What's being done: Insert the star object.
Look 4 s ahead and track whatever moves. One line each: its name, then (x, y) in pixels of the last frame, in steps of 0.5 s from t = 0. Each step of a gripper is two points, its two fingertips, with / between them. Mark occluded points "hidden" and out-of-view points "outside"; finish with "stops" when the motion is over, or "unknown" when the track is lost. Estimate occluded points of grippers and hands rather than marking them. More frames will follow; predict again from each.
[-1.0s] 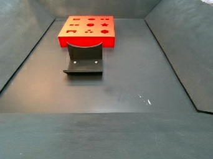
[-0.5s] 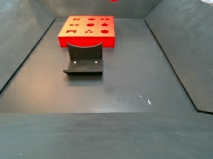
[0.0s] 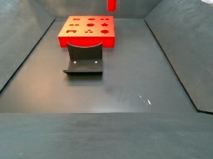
red star peg: (112, 3) (106, 5) (103, 9) (99, 10) (100, 11) (102, 12) (103, 15) (103, 19) (103, 23)
gripper: outside outside (98, 3)/(106, 4) (94, 5)/(104, 6) (95, 6)/(105, 7) (97, 7)/(107, 8) (97, 11)/(107, 12) (98, 15)/(107, 16) (98, 20)/(107, 21)

